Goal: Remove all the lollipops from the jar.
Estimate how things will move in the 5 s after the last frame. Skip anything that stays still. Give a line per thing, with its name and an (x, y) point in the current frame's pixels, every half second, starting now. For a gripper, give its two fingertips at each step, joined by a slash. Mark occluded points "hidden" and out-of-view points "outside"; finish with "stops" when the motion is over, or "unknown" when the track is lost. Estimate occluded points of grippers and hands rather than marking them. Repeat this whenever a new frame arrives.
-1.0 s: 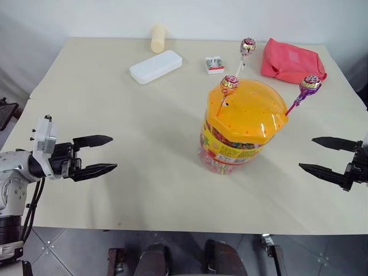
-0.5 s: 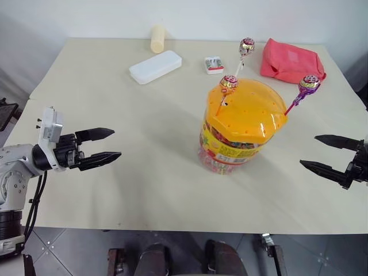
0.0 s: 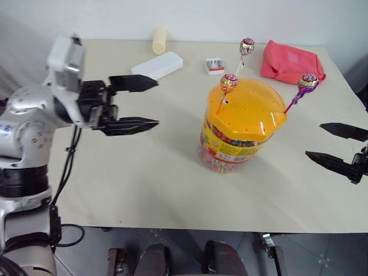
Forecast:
orange lollipop: (227, 89) (227, 89) (224, 47) (197, 12) (101, 126) (95, 139) hidden hidden hidden hidden (94, 139)
pink lollipop with white stick: (246, 52) (246, 52) (244, 52) (242, 52) (247, 52) (248, 53) (248, 53) (248, 53) (247, 38) (246, 13) (154, 80)
left gripper: (159, 83)/(159, 122) (221, 86)/(219, 120) (224, 40)/(224, 59) (199, 7)/(203, 12) (102, 129)/(100, 133) (110, 121)/(108, 124) (166, 88)/(170, 100) (222, 55)/(232, 76) (241, 43)/(250, 57) (247, 22)/(252, 25) (156, 86)/(155, 90)
right gripper: (320, 125)/(305, 152) (317, 116)/(299, 145) (323, 114)/(304, 144) (325, 115)/(308, 148) (312, 112)/(299, 144) (309, 109)/(297, 140) (322, 109)/(306, 141) (335, 109)/(314, 141) (345, 106)/(322, 139) (355, 99)/(331, 132) (341, 98)/(322, 131)

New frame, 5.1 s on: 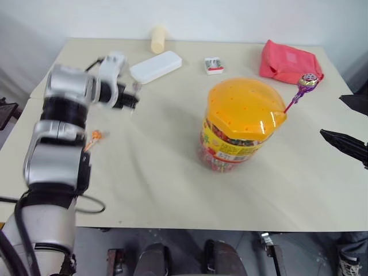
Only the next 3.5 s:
pink lollipop with white stick: (135, 94) (119, 132) (114, 148) (109, 158) (112, 155) stops
purple lollipop: (305, 88) (299, 87) (300, 87) (297, 85) (304, 81) (336, 59) (331, 126) (316, 152)
left gripper: (137, 99)/(136, 102) (131, 111)/(134, 120) (137, 93)/(147, 109) (147, 86)/(154, 114) (150, 102)/(146, 140) (148, 104)/(142, 142) (143, 106)/(137, 142) (140, 110)/(135, 144)
right gripper: (339, 98)/(320, 131) (333, 93)/(315, 124) (329, 88)/(310, 117) (314, 81)/(298, 104) (285, 87)/(279, 97) (312, 69)/(310, 73) (324, 133)/(321, 135) (314, 157)/(308, 160)

